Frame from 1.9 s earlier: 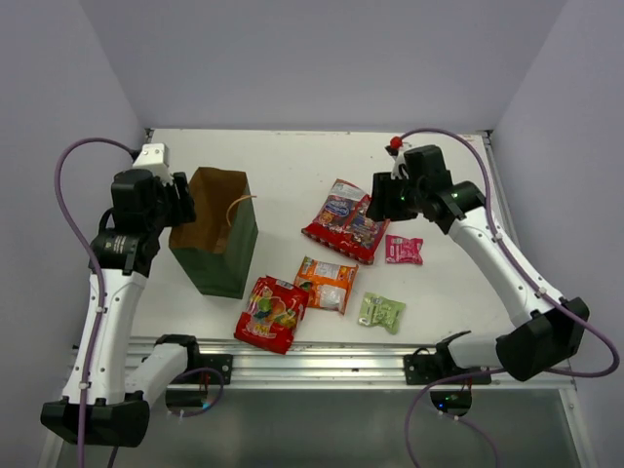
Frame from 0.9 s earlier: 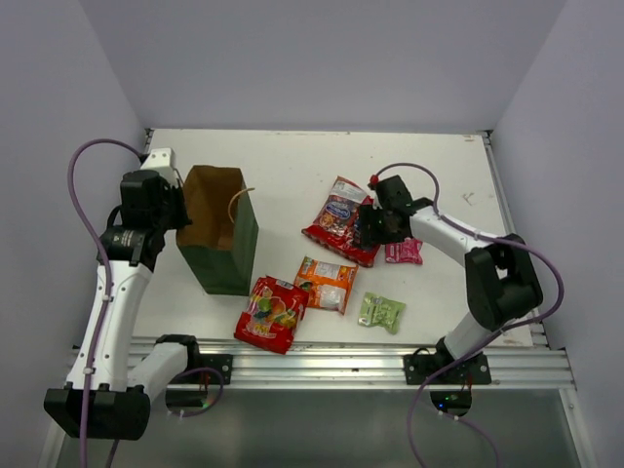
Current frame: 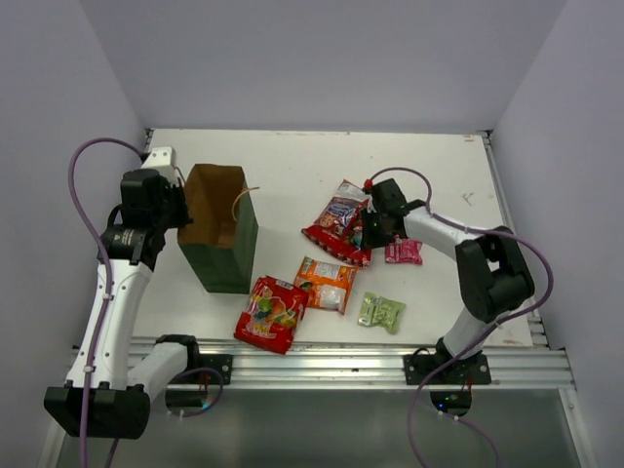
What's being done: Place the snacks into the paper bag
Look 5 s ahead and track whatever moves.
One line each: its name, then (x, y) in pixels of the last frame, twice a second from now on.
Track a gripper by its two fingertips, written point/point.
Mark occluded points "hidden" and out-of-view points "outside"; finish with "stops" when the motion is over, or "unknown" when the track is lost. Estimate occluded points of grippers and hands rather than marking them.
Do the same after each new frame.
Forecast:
green paper bag: (219, 228) (220, 227) (227, 229) (233, 228) (232, 229) (231, 231) (230, 232) (228, 233) (222, 231) (223, 234) (220, 226)
large red snack bag with blue label: (342, 223) (351, 118) (281, 138) (234, 135) (198, 149) (190, 161) (191, 167) (197, 179) (211, 205) (213, 209) (214, 215)
robot's left gripper: (185, 206)/(185, 206) (190, 206)/(190, 206) (203, 206)/(203, 206) (211, 206)/(211, 206) (209, 205)/(209, 205) (202, 209)/(202, 209) (203, 212)/(203, 212) (201, 218)/(201, 218) (195, 207)/(195, 207) (196, 210)/(196, 210) (194, 213)/(194, 213)
robot's right gripper: (363, 247)/(366, 247) (364, 104)/(368, 103) (276, 124)/(279, 124) (232, 113)/(235, 112) (178, 137)/(182, 136) (174, 155)/(178, 155) (181, 162)/(185, 161) (191, 181)/(195, 181) (210, 198)/(214, 197) (206, 213)/(216, 210) (196, 183)/(232, 166)

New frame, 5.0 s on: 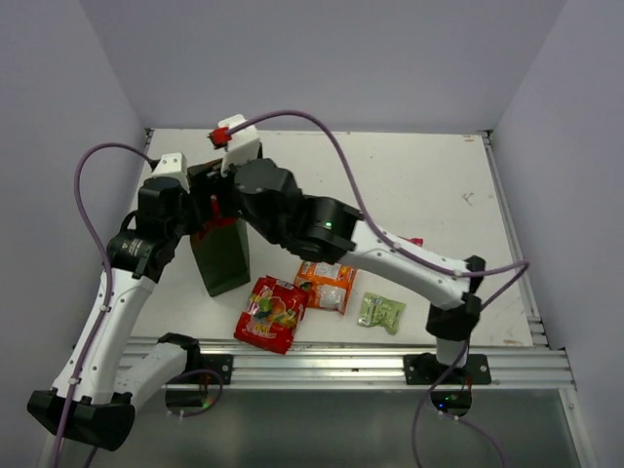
red fruit candy bag: (271, 314) (271, 314) (271, 314) (272, 284) (276, 206) (255, 155) (219, 122) (189, 123) (197, 201) (198, 218) (198, 223)
robot's left gripper: (194, 212)/(194, 212) (181, 217)/(181, 217) (174, 220)/(174, 220) (175, 220)/(175, 220) (175, 220)/(175, 220) (175, 220)/(175, 220) (177, 219)/(177, 219) stops
robot's right gripper: (193, 186)/(228, 169) (249, 259)/(276, 240) (273, 293)/(294, 275) (281, 293)/(282, 293) (297, 232)/(298, 231) (281, 116)/(281, 116) (232, 113)/(232, 112) (201, 119)/(201, 118) (213, 198)/(214, 196) (205, 175)/(241, 150) (318, 261)/(347, 244)

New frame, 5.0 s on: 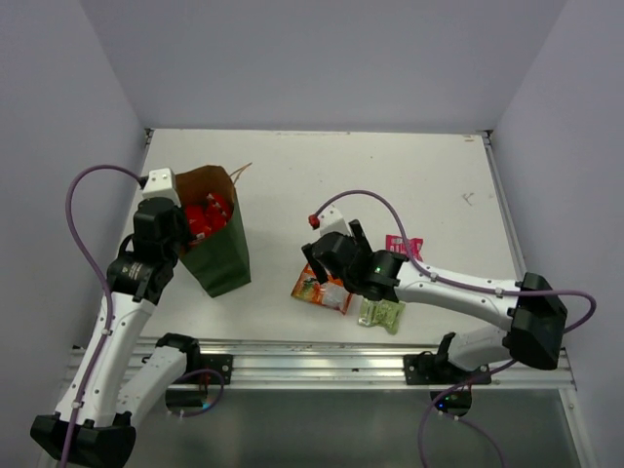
orange snack bag: (328, 284) (326, 287) (320, 251) (225, 115) (205, 205) (206, 210) stops
small green snack packet: (381, 312) (381, 312) (381, 312) (381, 312) (381, 312) (381, 312) (381, 312) (381, 312) (335, 245) (230, 165) (222, 196)
robot's right gripper: (320, 262)/(350, 246) (314, 292)/(336, 279) (316, 247)/(317, 247) (222, 116)/(223, 115) (194, 211)/(212, 201) (285, 199)/(315, 184) (358, 301)/(387, 294) (367, 322)/(395, 318) (365, 301)/(366, 300) (232, 171)/(233, 170) (202, 219)/(223, 205)

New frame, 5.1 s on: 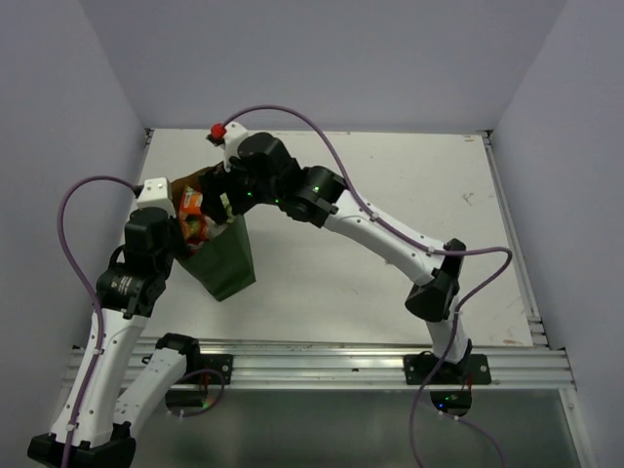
green paper bag: (215, 232) (215, 232) (215, 232) (215, 232) (215, 232) (215, 232) (215, 232) (215, 232) (215, 232) (215, 232) (232, 232)
red fruit candy bag: (196, 233) (196, 233) (196, 233) (196, 233) (196, 233) (196, 233) (196, 233) (196, 233) (196, 233) (196, 233) (211, 231)
orange snack bag: (205, 214) (205, 214) (205, 214) (205, 214) (205, 214) (204, 214) (203, 215) (204, 214) (204, 214) (205, 214) (221, 212)
small pink snack packet: (404, 250) (404, 250) (404, 250) (403, 250) (380, 228) (267, 138) (209, 207) (222, 210) (220, 209) (223, 209) (245, 210)
robot's right gripper: (202, 208)/(228, 190) (329, 199)/(363, 193) (371, 237)/(402, 239) (381, 255)/(411, 257) (392, 248)/(393, 248) (243, 137)/(244, 136) (204, 225)/(219, 216) (224, 180)/(246, 164) (230, 213)/(252, 201) (234, 210)/(245, 204) (250, 210)/(250, 210)

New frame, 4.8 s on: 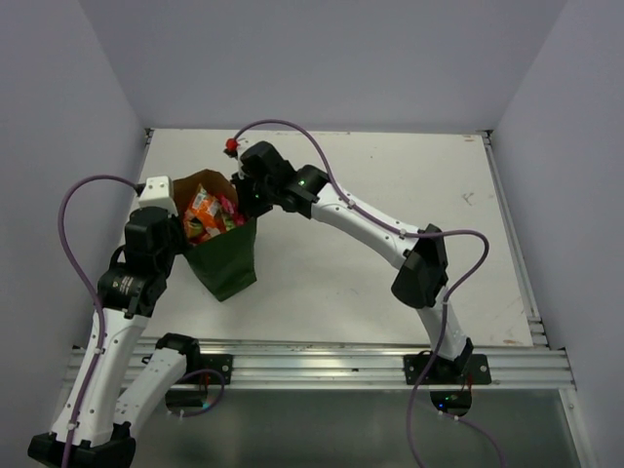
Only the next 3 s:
green paper bag: (217, 233) (261, 231) (292, 237) (303, 240) (309, 241) stops
red fruit candy bag: (198, 233) (238, 227) (271, 231) (285, 237) (293, 237) stops
orange snack bag: (208, 214) (248, 208) (286, 214) (301, 222) (310, 224) stops
small pink snack packet: (230, 210) (273, 212) (309, 222) (328, 236) (341, 239) stops
robot's left gripper: (180, 226)/(180, 226) (215, 218)/(215, 218) (258, 218)/(258, 218) (266, 224)/(266, 224) (252, 195)/(282, 201) (166, 179)/(208, 171) unknown
robot's right gripper: (242, 210)/(242, 209) (282, 208)/(283, 208) (328, 219)/(328, 219) (331, 227)/(337, 225) (325, 212)/(347, 205) (422, 184)/(448, 183) unknown

